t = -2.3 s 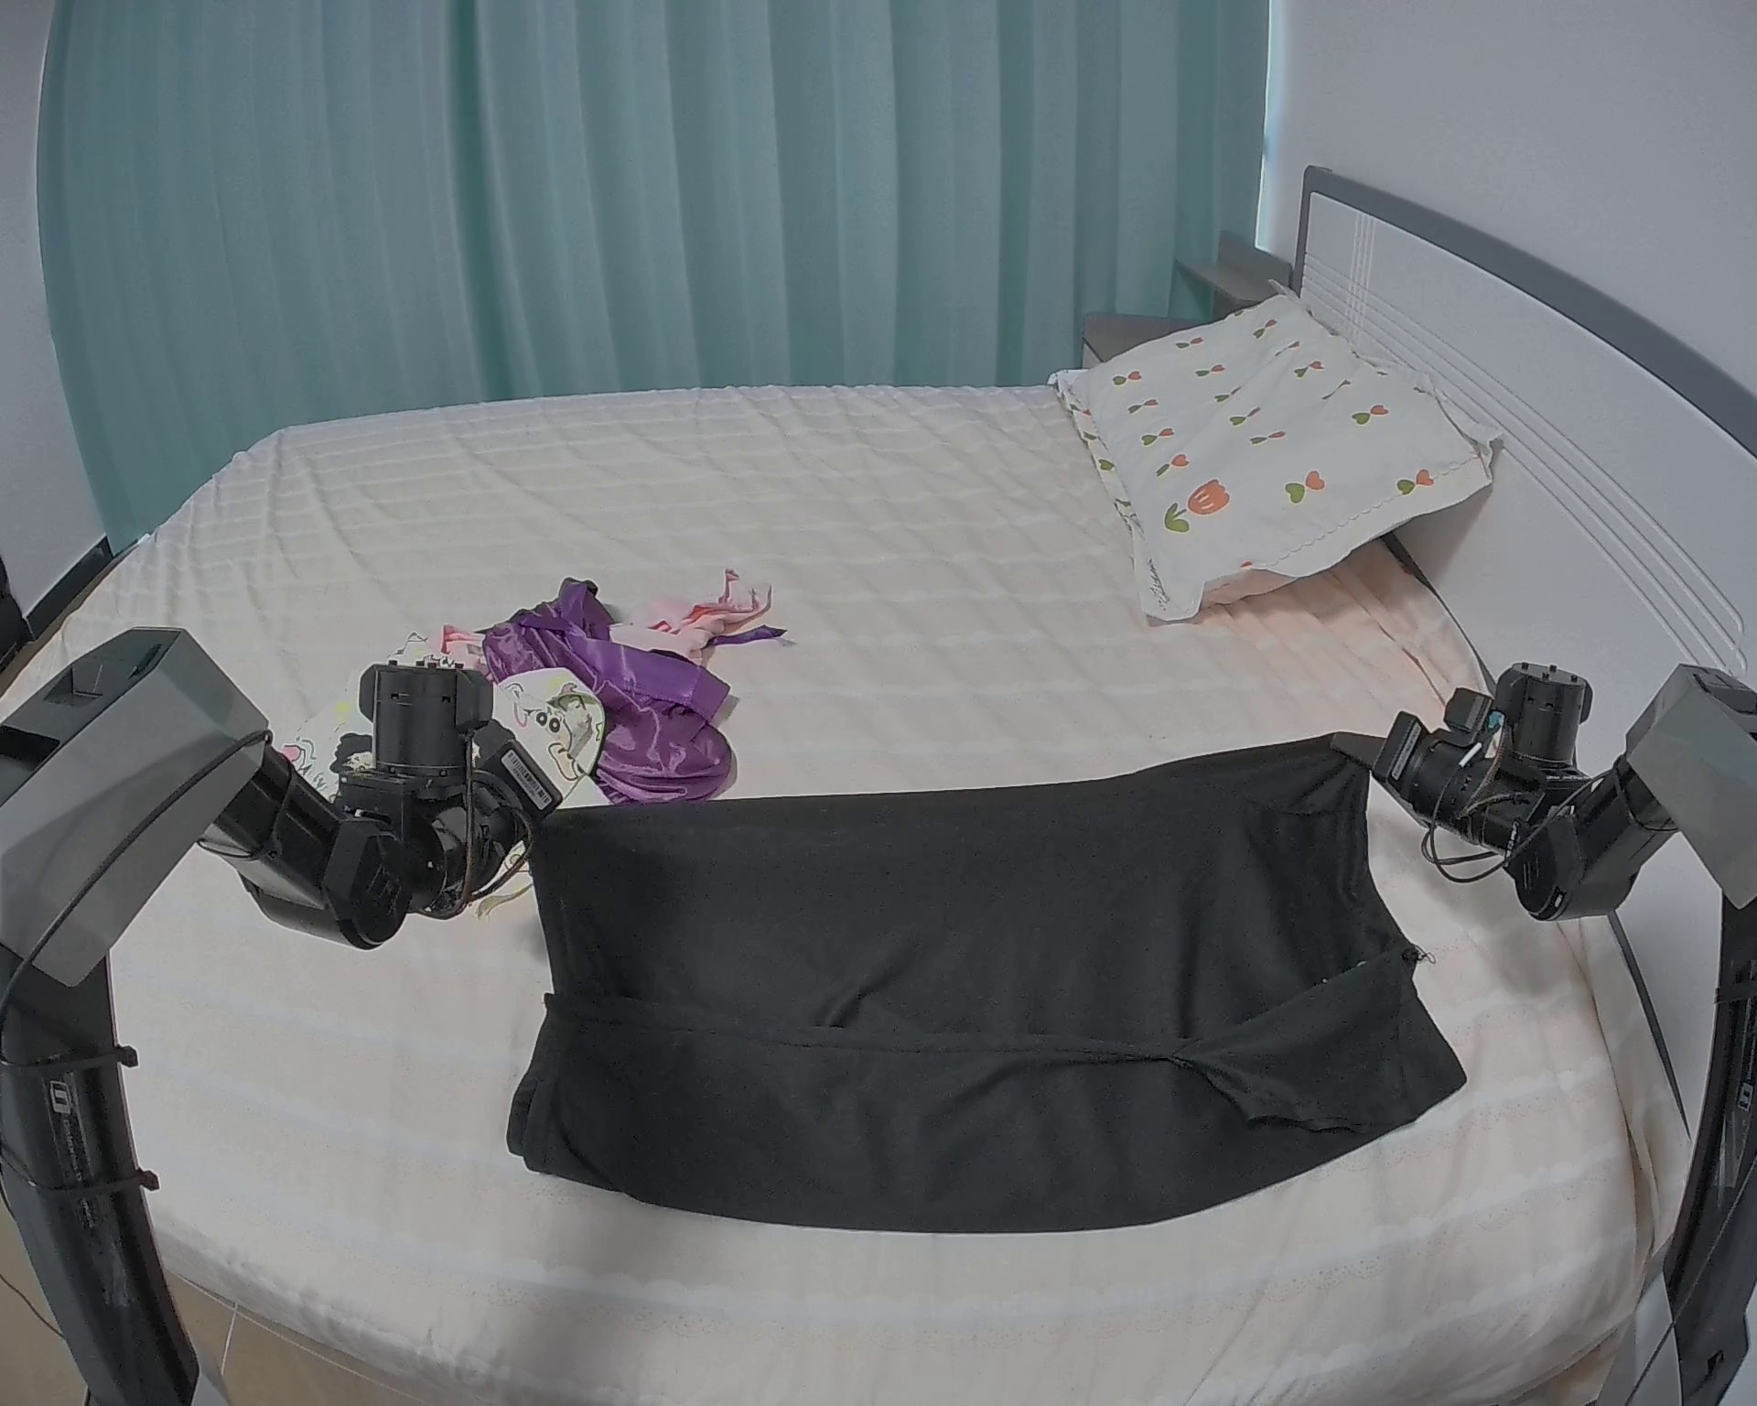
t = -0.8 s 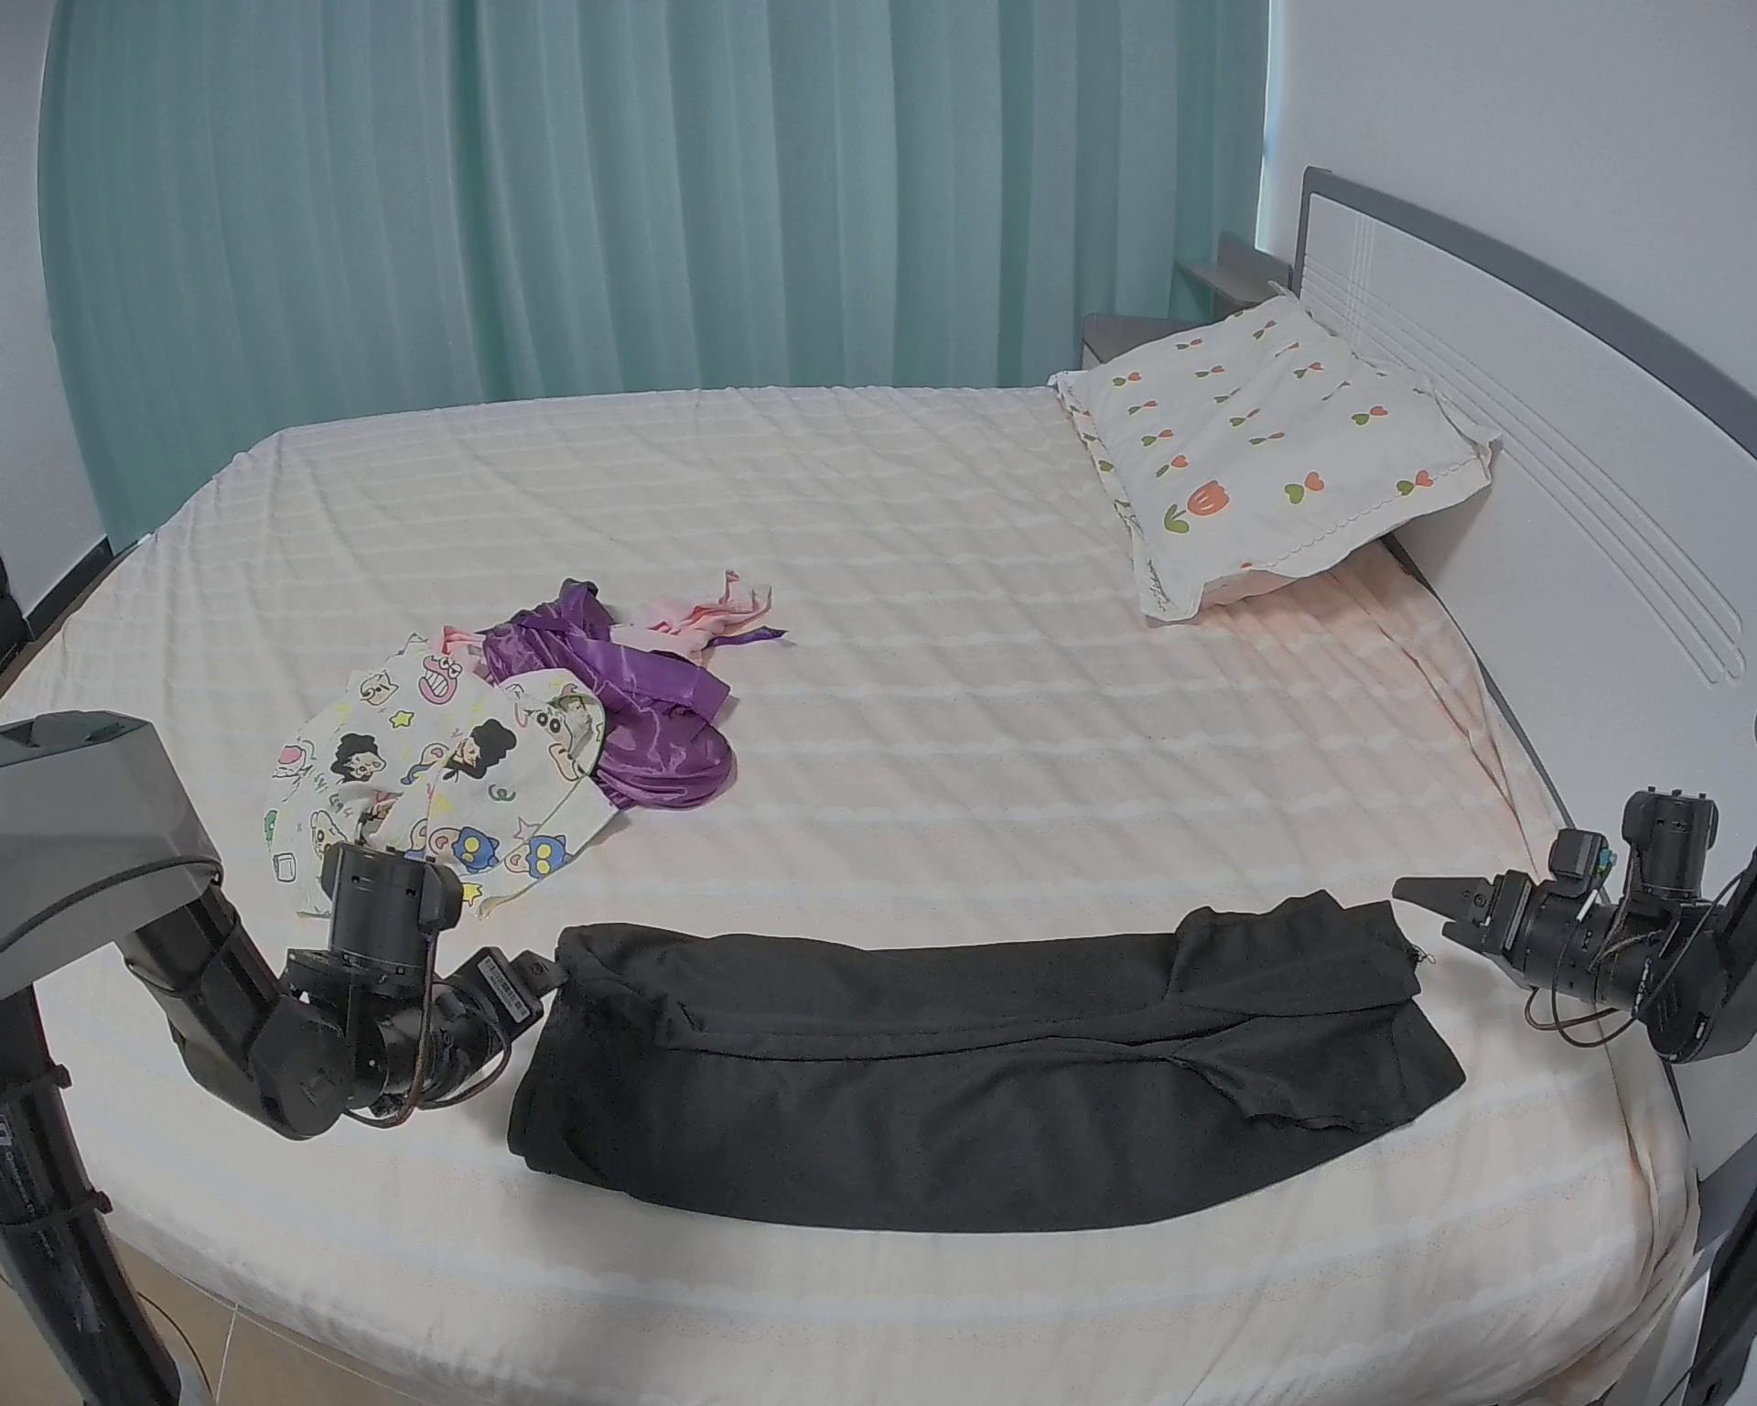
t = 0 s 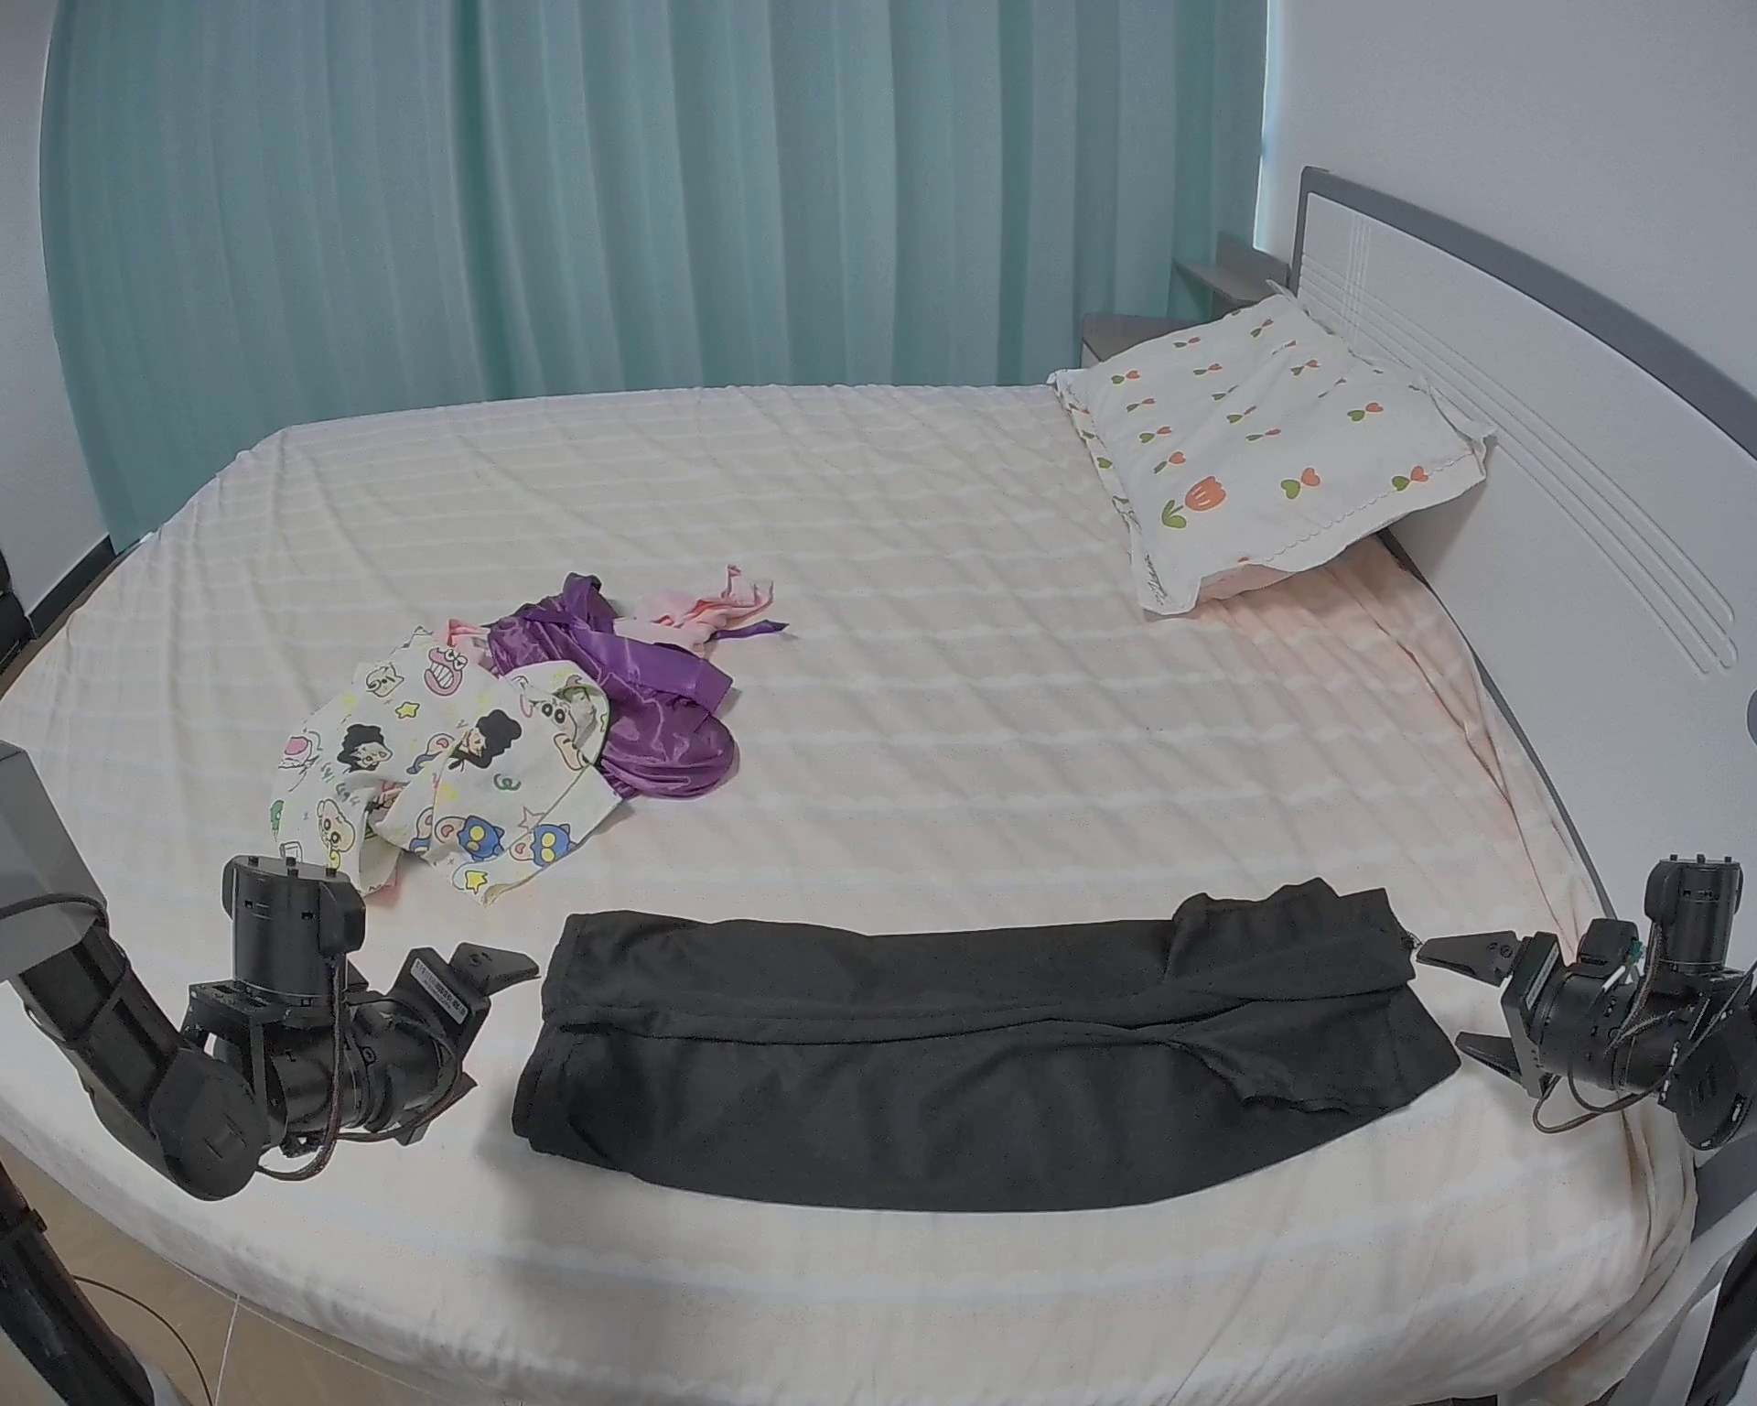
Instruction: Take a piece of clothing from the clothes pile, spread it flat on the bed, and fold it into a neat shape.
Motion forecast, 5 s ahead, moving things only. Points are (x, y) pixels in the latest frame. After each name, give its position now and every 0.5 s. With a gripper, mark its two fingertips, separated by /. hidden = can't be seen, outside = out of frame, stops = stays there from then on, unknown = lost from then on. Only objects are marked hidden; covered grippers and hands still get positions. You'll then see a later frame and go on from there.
black garment: (980, 1049) (980, 1005) (980, 962) (980, 953) (980, 953) (980, 953) (980, 953) (979, 956) (976, 964) (969, 992) (965, 1024)
robot's left gripper: (471, 1077)/(533, 969) (491, 1113)/(555, 1008) (557, 1069)/(621, 963) (591, 1056)/(654, 959) (596, 1028)/(600, 1022) (590, 1027)/(594, 1020) (589, 1028)/(593, 1022) (582, 1011)/(586, 1004) (570, 1020)/(574, 1013) (552, 1051)/(557, 1045) (536, 1084)/(541, 1079)
robot's right gripper: (1427, 948)/(1462, 1034) (1411, 967)/(1452, 1056) (1397, 939)/(1431, 1030) (1386, 970)/(1421, 1057) (1339, 943)/(1380, 1035) (1310, 930)/(1355, 1019) (1300, 931)/(1335, 991) (1327, 983)/(1331, 989) (1343, 1005)/(1347, 1012) (1344, 1059)/(1348, 1065) (1337, 1133)/(1342, 1138)

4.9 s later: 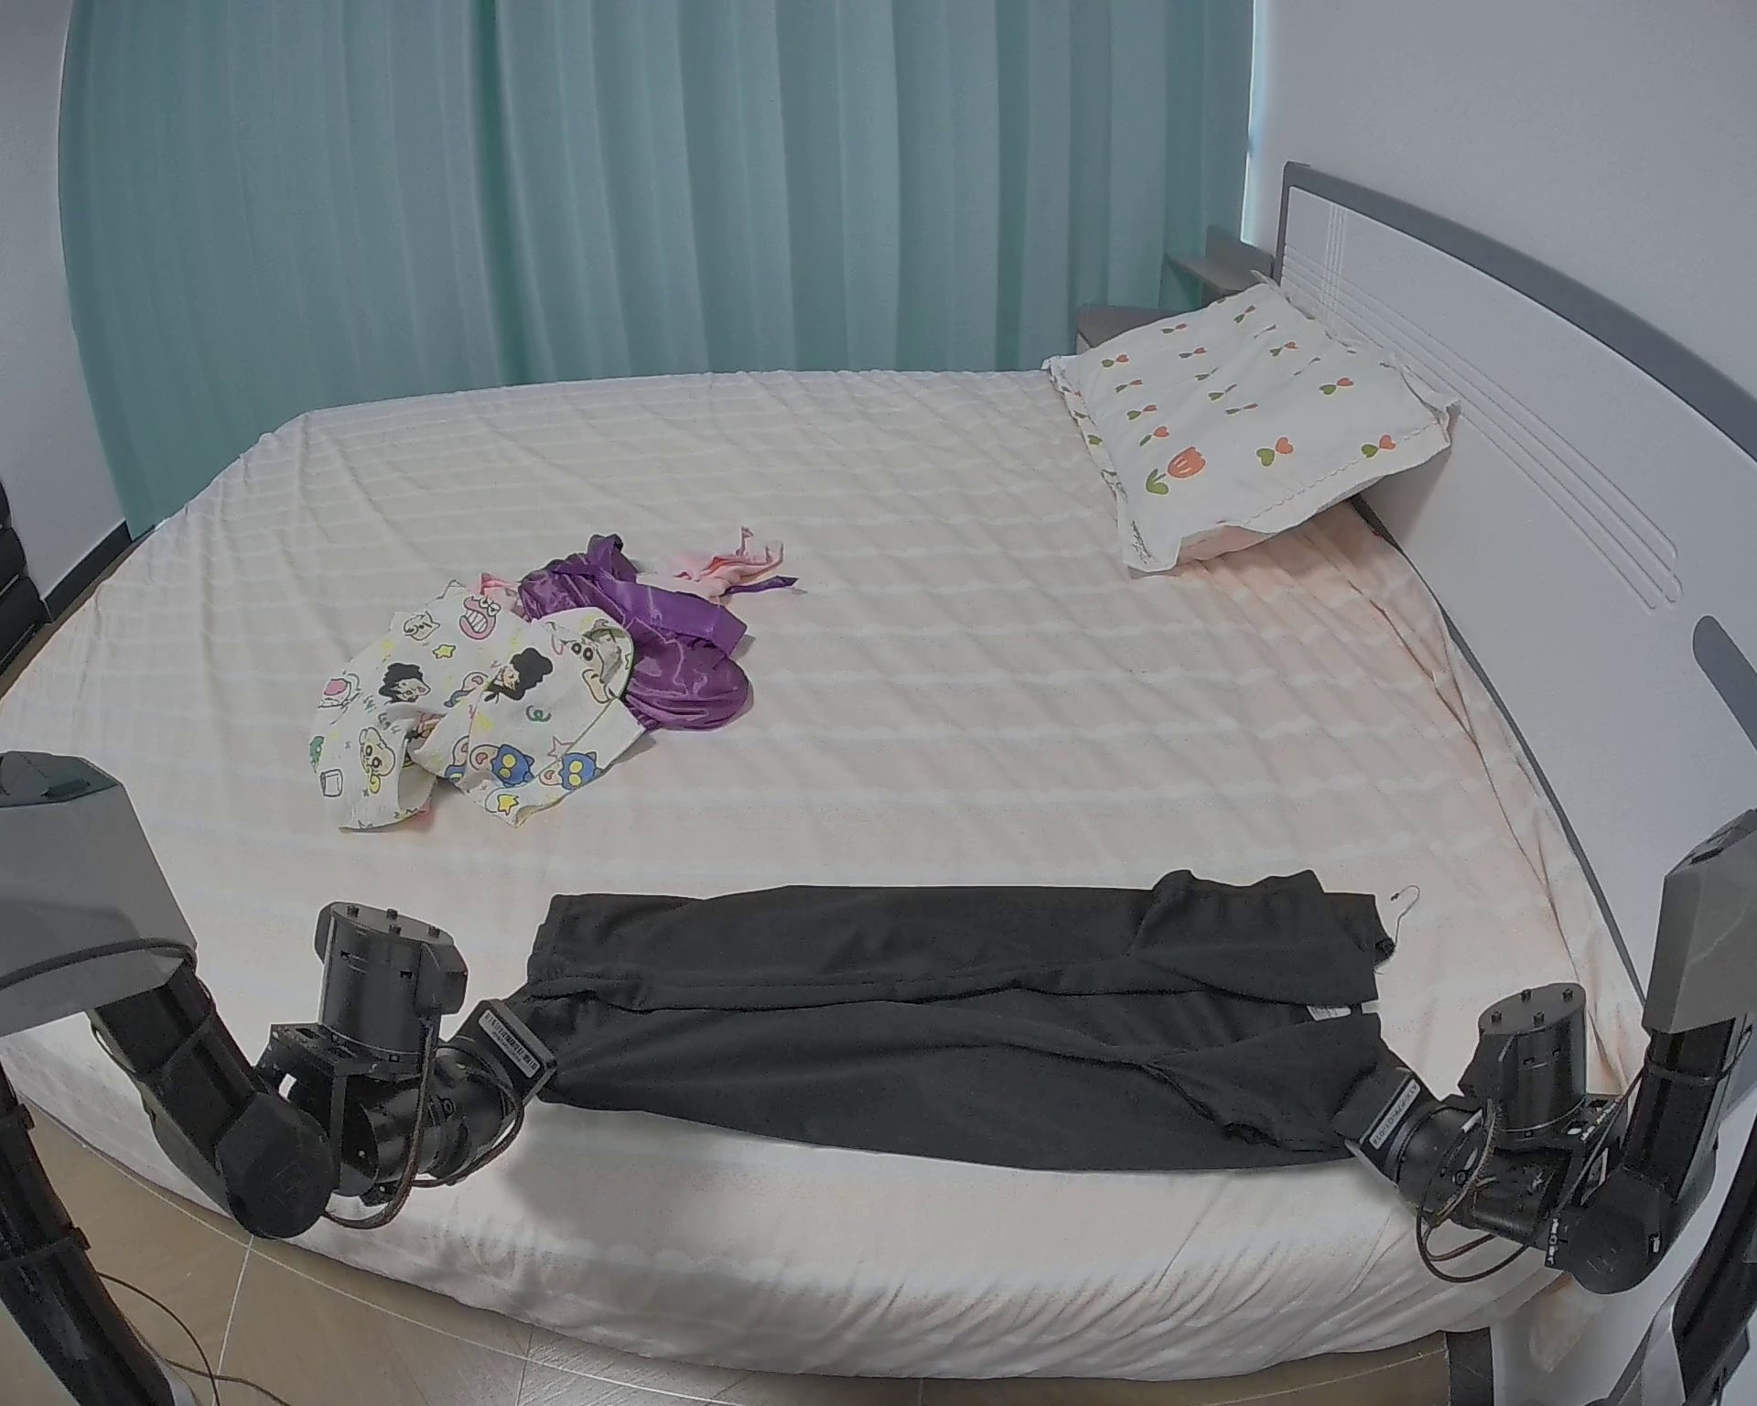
black garment: (966, 1019) (961, 1046) (961, 1049) (961, 1049) (961, 1048) (972, 1046) (1019, 1046) stops
robot's left gripper: (539, 1075)/(544, 1069) (523, 1134)/(536, 1121) (470, 1132)/(557, 1043) (456, 1002)/(538, 903) (498, 965)/(591, 882) (494, 976)/(586, 895) (525, 953)/(622, 879) (585, 987)/(690, 927) (595, 992)/(689, 937) (618, 954)/(624, 949) (620, 912)/(625, 906)
robot's right gripper: (1338, 1119)/(1343, 1124) (1339, 1134)/(1346, 1141) (1348, 1053)/(1420, 1124) (1406, 955)/(1474, 1027) (1380, 956)/(1440, 1028) (1374, 973)/(1435, 1044) (1376, 969)/(1437, 1040) (1376, 969)/(1437, 1041) (1374, 973)/(1435, 1045) (1373, 977)/(1434, 1048) (1386, 955)/(1440, 1032)

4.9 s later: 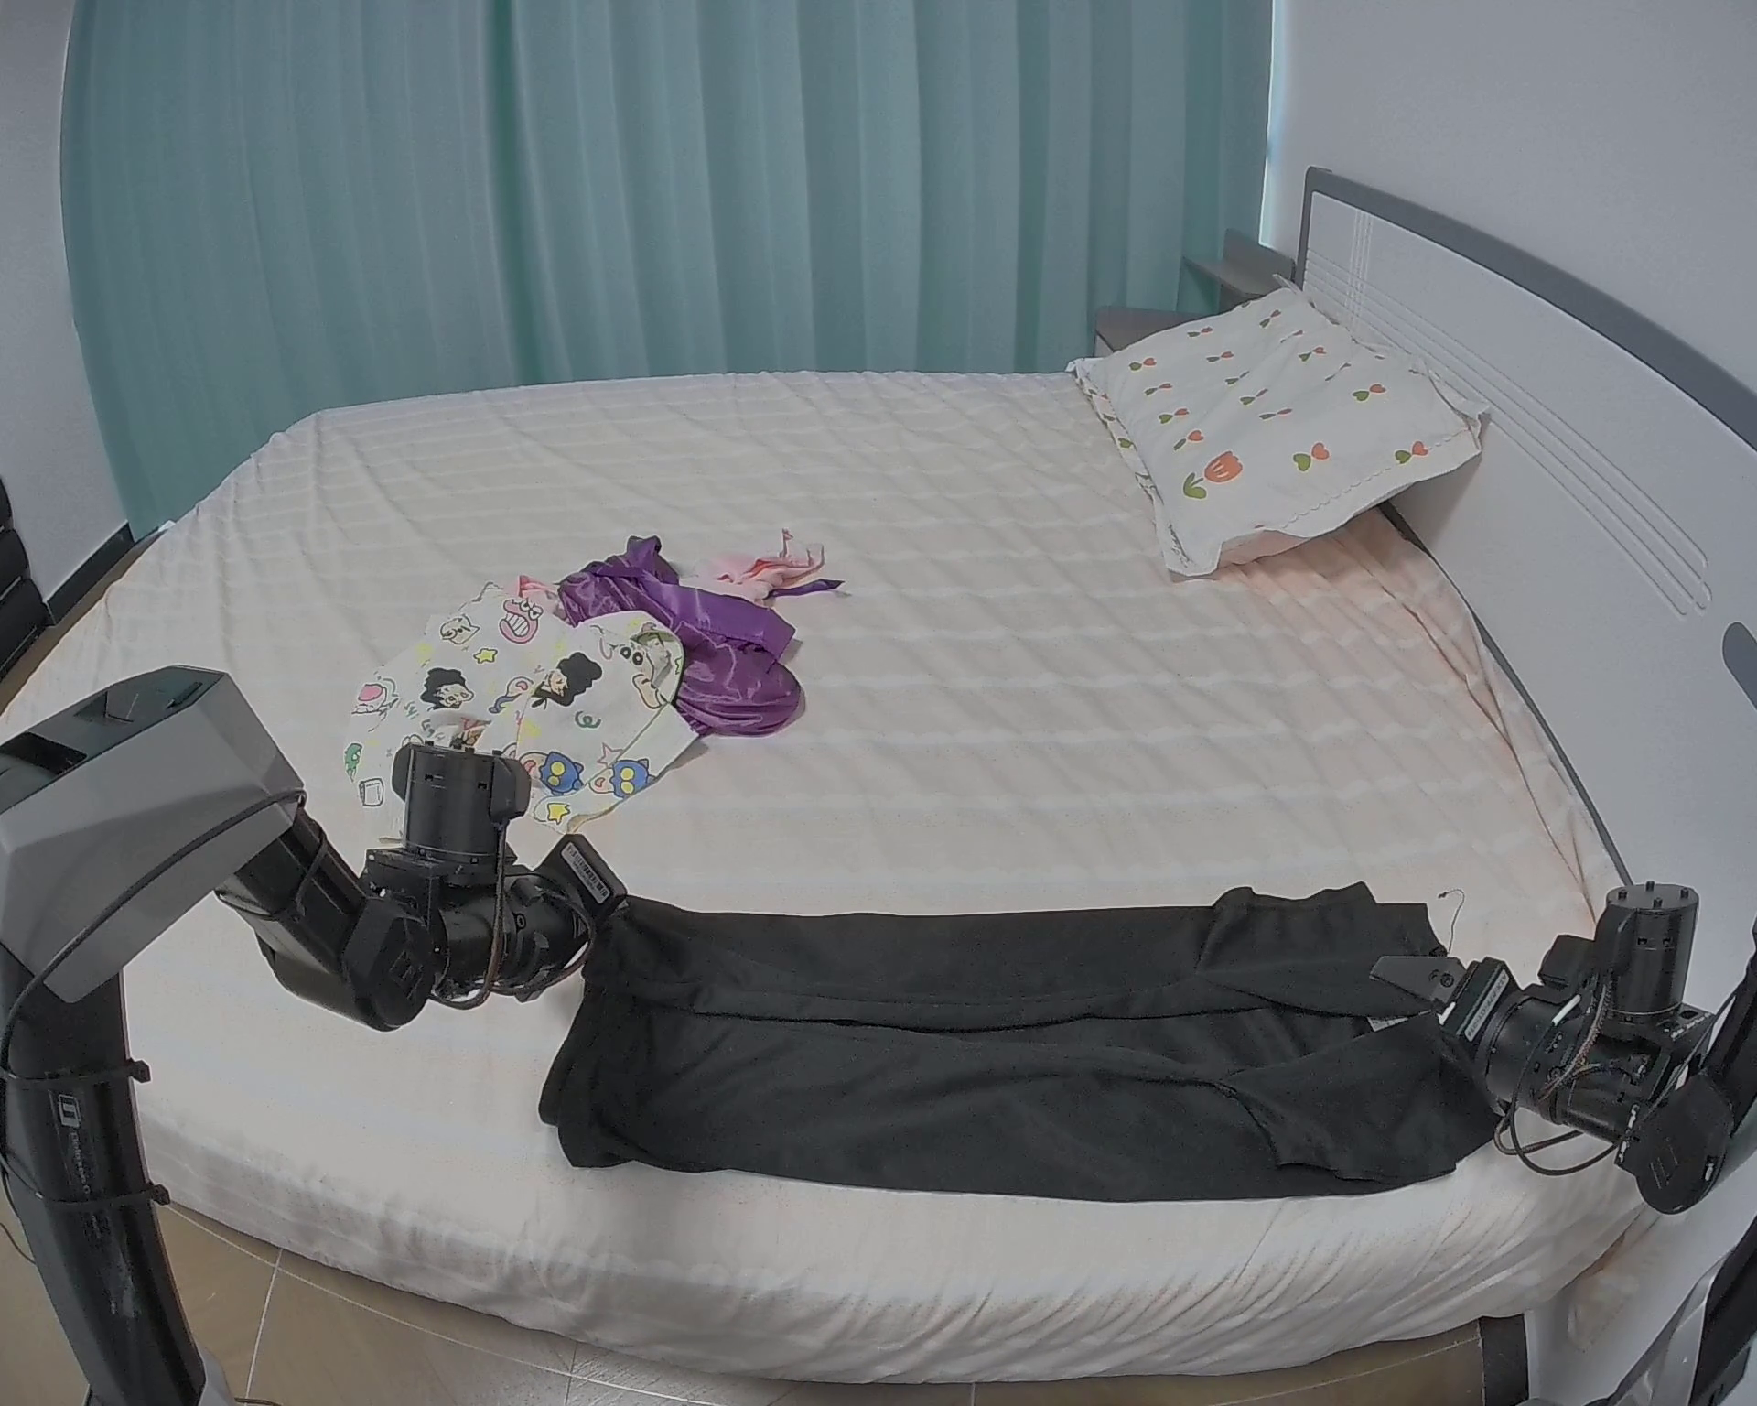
robot's left gripper: (619, 912)/(623, 907) (619, 911)/(623, 905) (618, 908)/(622, 902) (619, 910)/(623, 904) (611, 910)/(615, 905) (590, 957)/(650, 863) (564, 1017)/(632, 913) (611, 999)/(678, 888) (615, 1004)/(683, 892) (632, 984)/(705, 871) (627, 975)/(705, 864)
robot's right gripper: (1381, 966)/(1438, 1040) (1363, 936)/(1419, 1014) (1347, 922)/(1401, 1005) (1393, 967)/(1396, 971) (1409, 983)/(1412, 987) (1382, 952)/(1429, 1027) (1379, 942)/(1429, 1025) (1365, 954)/(1417, 1036) stops

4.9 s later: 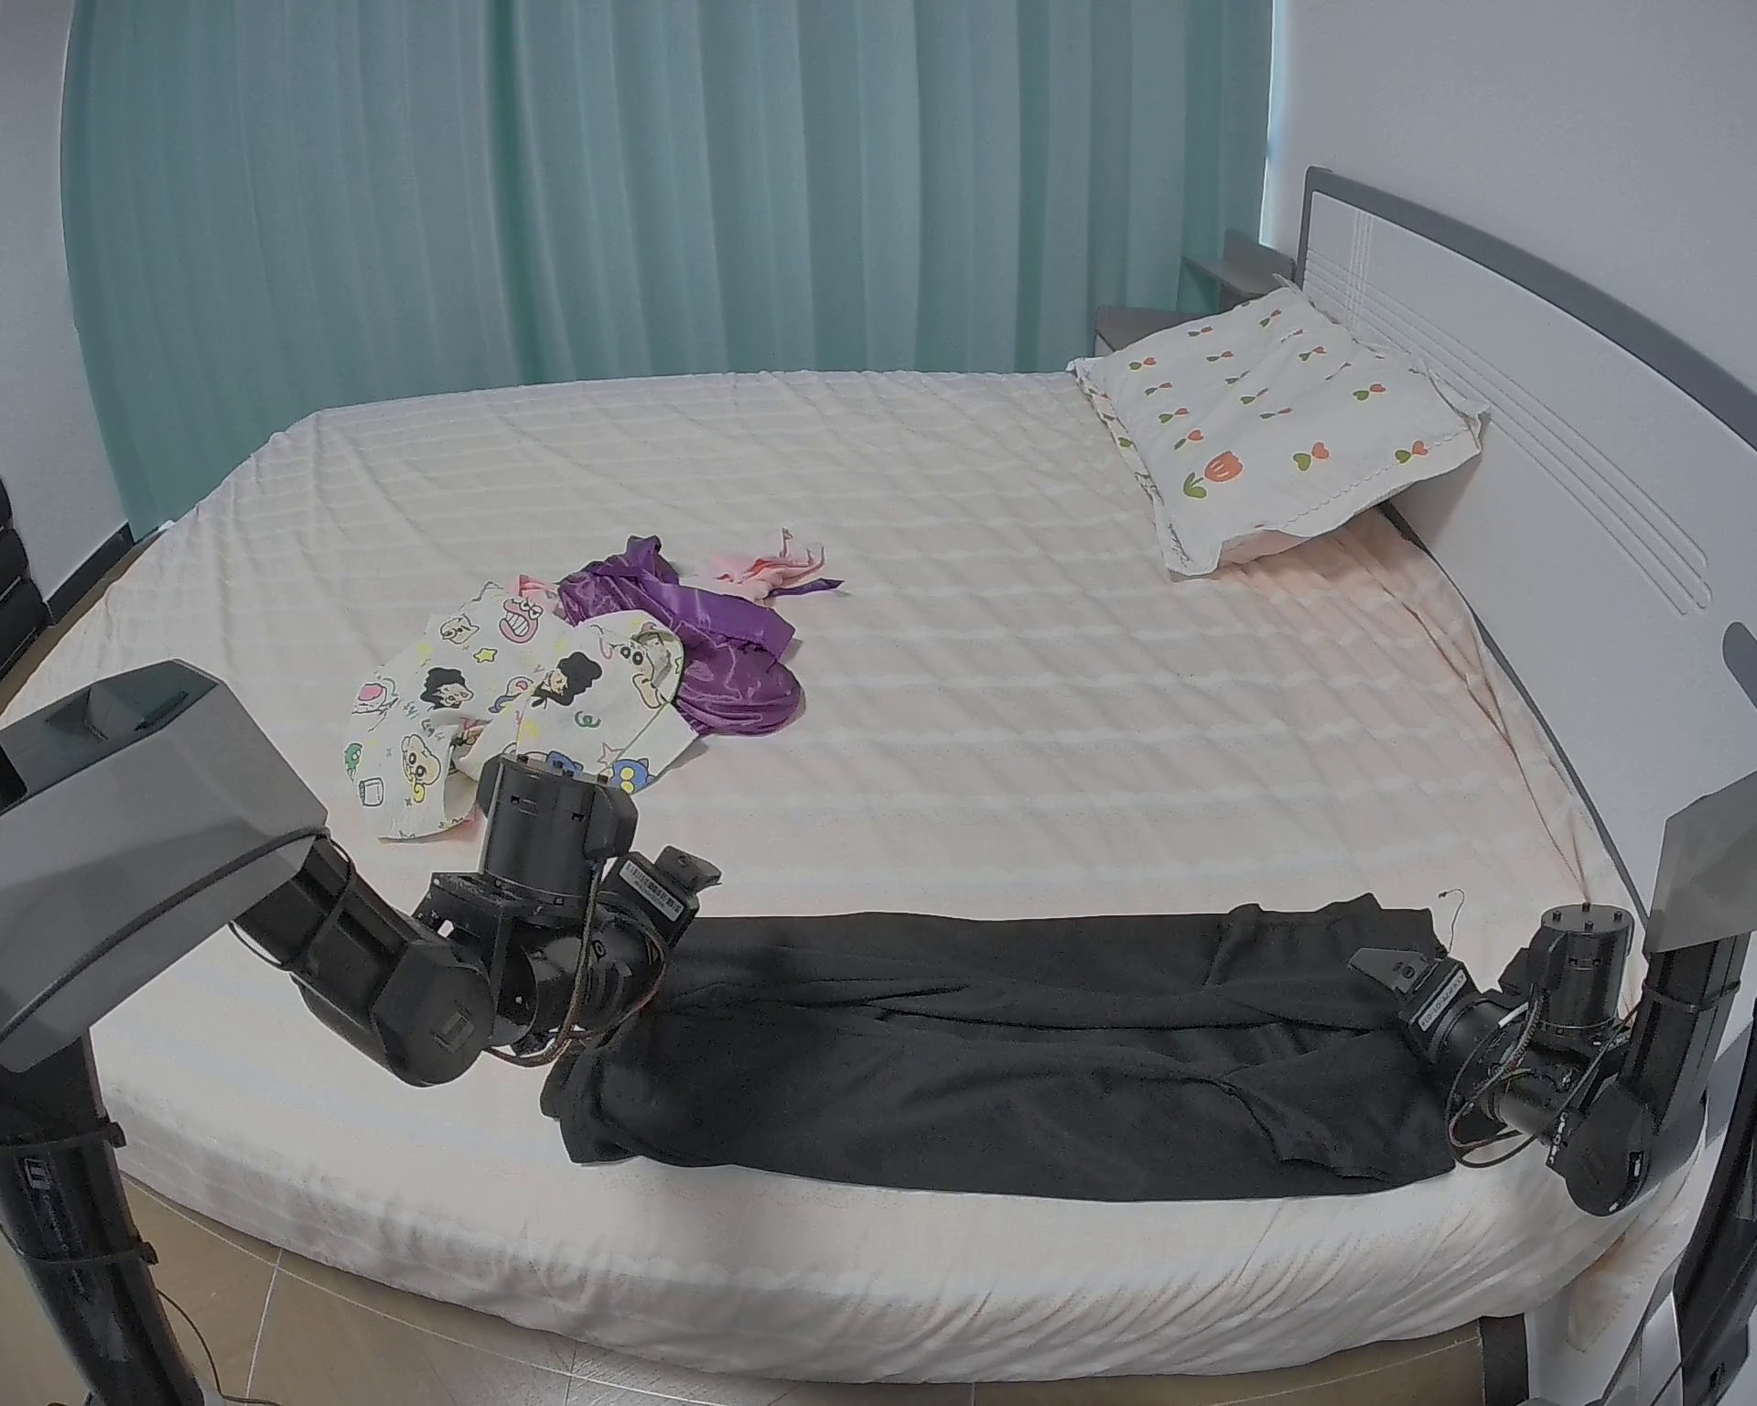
robot's left gripper: (639, 990)/(716, 879) (632, 965)/(712, 851) (654, 1009)/(738, 903) (634, 1019)/(722, 923) (647, 969)/(653, 962) (636, 950)/(641, 944) (634, 945)/(639, 940) (630, 943)/(635, 937) (629, 938)/(634, 932) (620, 929)/(625, 923) (629, 951)/(639, 941)
robot's right gripper: (1359, 958)/(1412, 1038) (1359, 959)/(1412, 1040) (1353, 962)/(1407, 1042) (1352, 964)/(1406, 1044) (1342, 955)/(1397, 1034) (1342, 939)/(1392, 1013) (1385, 990)/(1388, 995) (1376, 955)/(1415, 1016) (1381, 917)/(1429, 999) (1404, 949)/(1406, 954) (1404, 944)/(1407, 949)

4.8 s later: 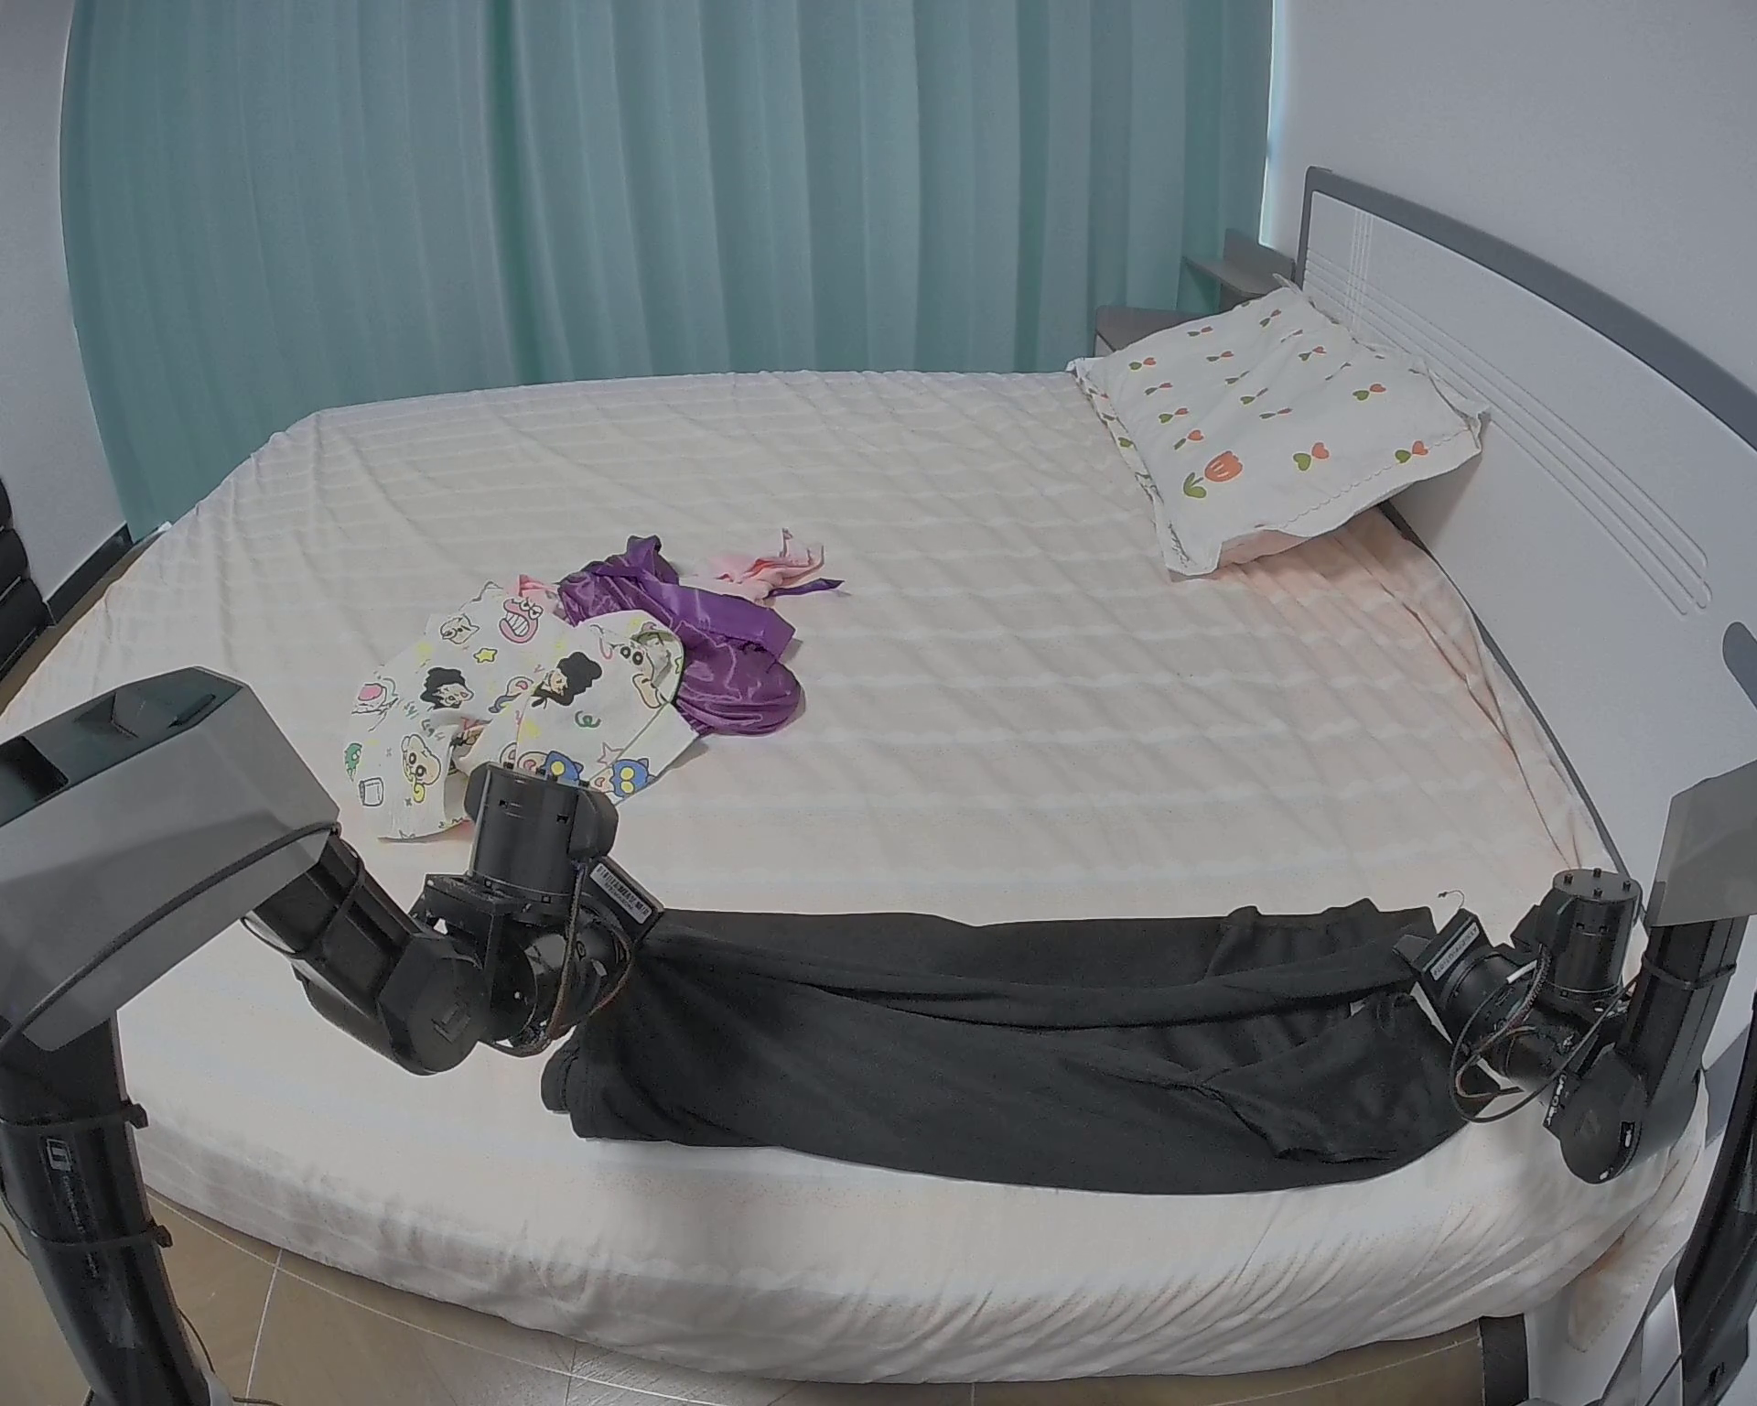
black garment: (1019, 1041) (1019, 1042) (1019, 1043) (1019, 1044) (1018, 1042) (1015, 1029) (1014, 998) (1016, 1019) (1018, 1039) stops
robot's left gripper: (621, 934)/(626, 928) (593, 988)/(677, 894) (562, 975)/(657, 883) (568, 988)/(666, 900) (611, 942)/(616, 937) (586, 877)/(591, 871) (564, 822)/(567, 816) (571, 919)/(575, 914) (578, 988)/(593, 975) (523, 1008)/(615, 925) (510, 1042)/(621, 985)
robot's right gripper: (1405, 942)/(1407, 947) (1404, 947)/(1407, 952) (1404, 948)/(1407, 953) (1403, 949)/(1406, 954) (1404, 944)/(1407, 949) (1418, 884)/(1420, 889) (1426, 859)/(1429, 864) (1417, 951)/(1421, 955) (1414, 997)/(1419, 1003) (1411, 931)/(1464, 1006) (1430, 963)/(1483, 1039)

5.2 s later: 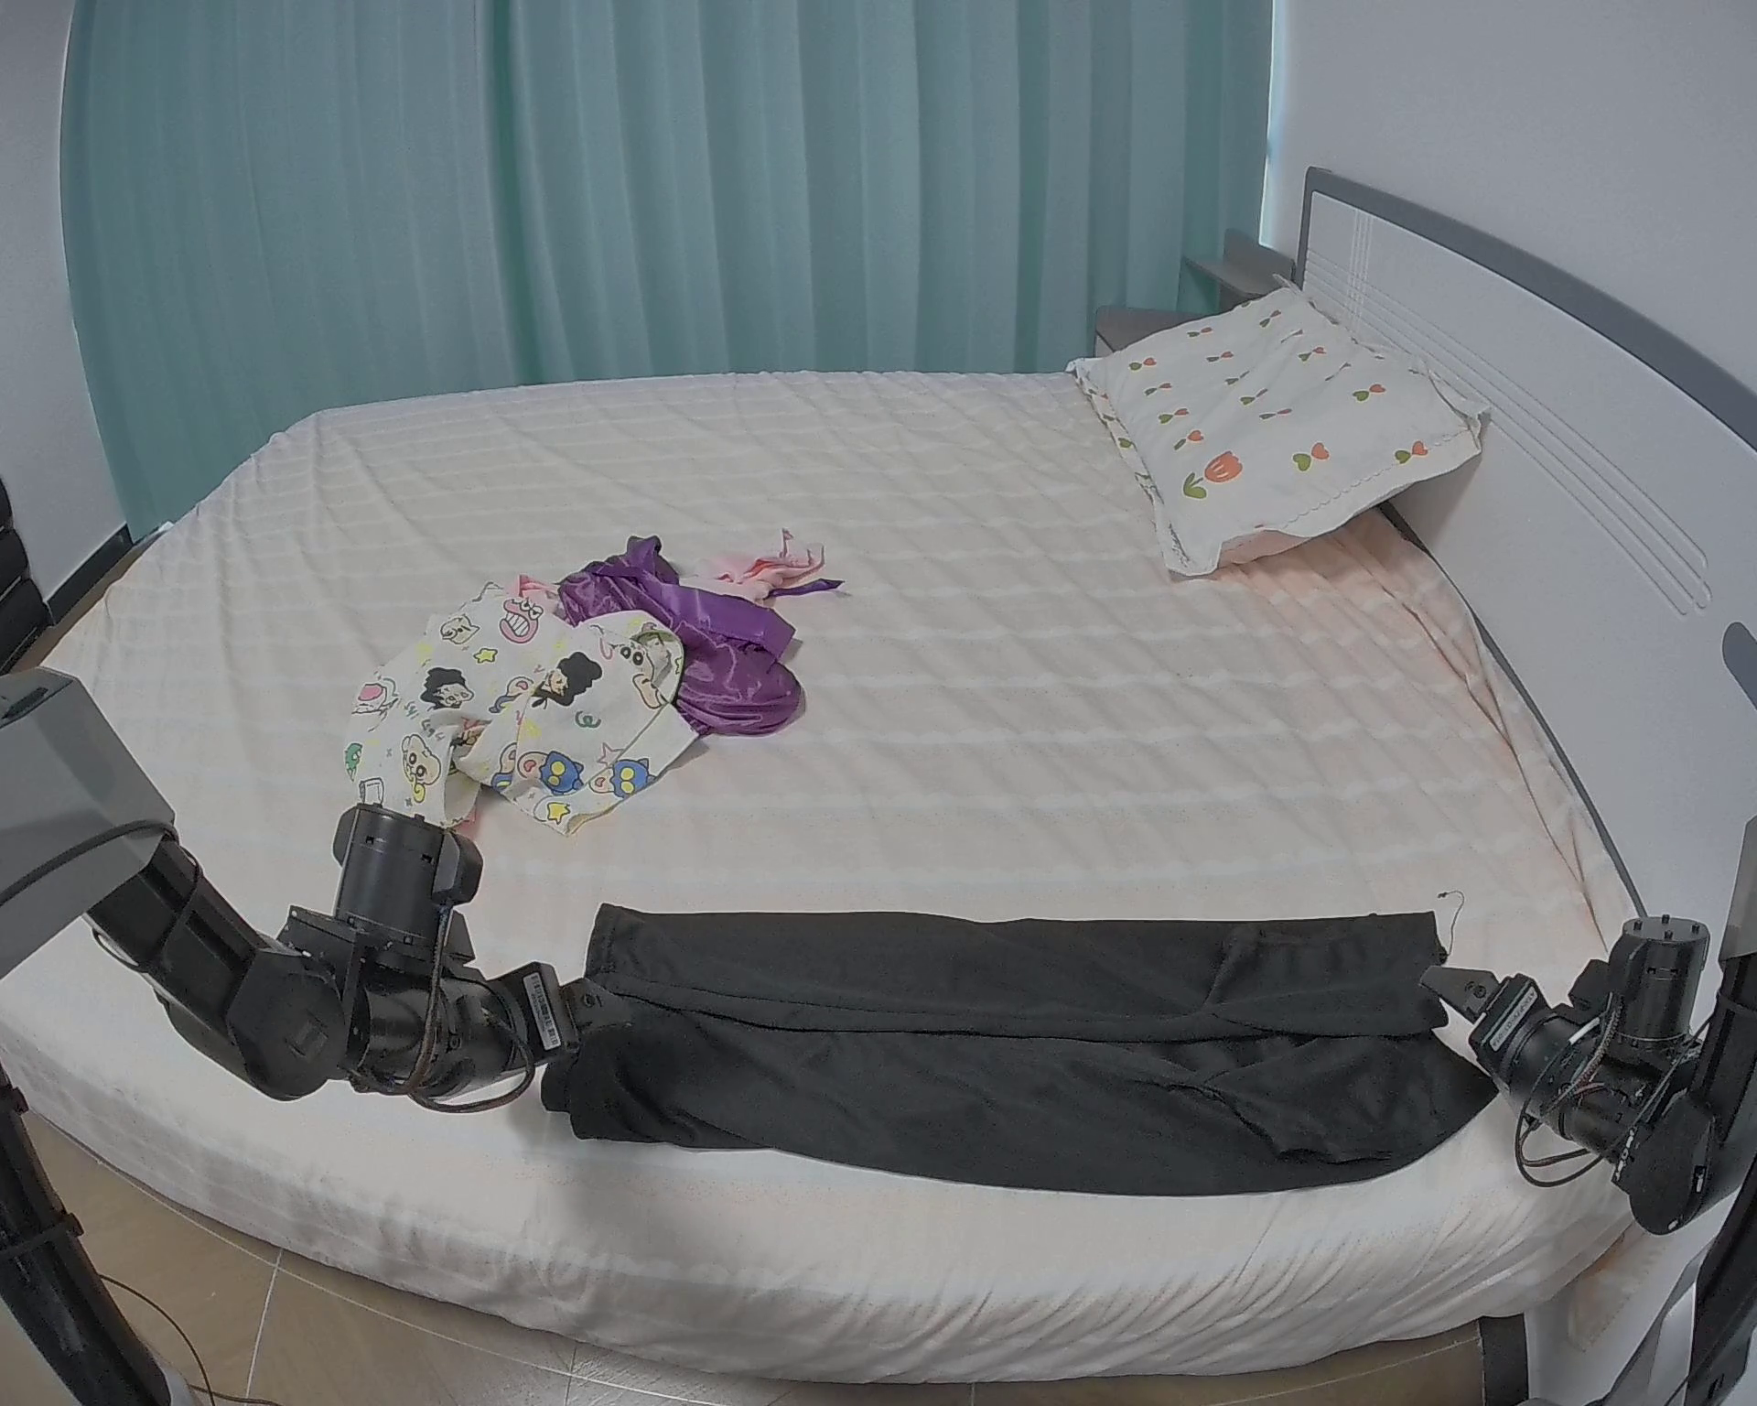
black garment: (1019, 1044) (1019, 1044) (1017, 1045) (1013, 1048) (1010, 1049) (1010, 1049) (1008, 1050) (1004, 1051) (984, 1048) (855, 1048) (695, 1046)
robot's left gripper: (508, 1059)/(624, 1014) (537, 1086)/(653, 1045) (585, 1100)/(592, 1099) (557, 1107)/(564, 1106) (500, 1107)/(600, 1090) (517, 1017)/(626, 971) (589, 1012)/(690, 971) (633, 1010)/(657, 1000) (587, 996)/(596, 992) (454, 954)/(462, 947) (262, 914)/(268, 906)

